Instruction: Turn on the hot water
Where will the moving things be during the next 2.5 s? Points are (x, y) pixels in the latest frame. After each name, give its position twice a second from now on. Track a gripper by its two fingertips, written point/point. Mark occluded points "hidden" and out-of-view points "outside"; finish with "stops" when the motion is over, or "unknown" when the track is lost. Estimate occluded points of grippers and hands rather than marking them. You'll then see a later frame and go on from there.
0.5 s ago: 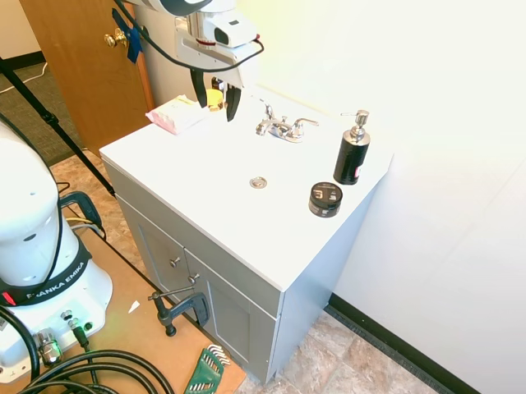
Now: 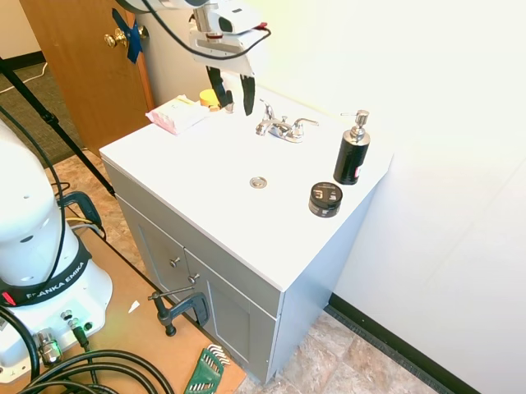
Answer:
gripper: (249, 108)/(227, 101) (276, 89)/(259, 87) (274, 78)/(257, 77) (271, 89)/(255, 87) (270, 96)/(254, 94) (275, 109)/(259, 107)

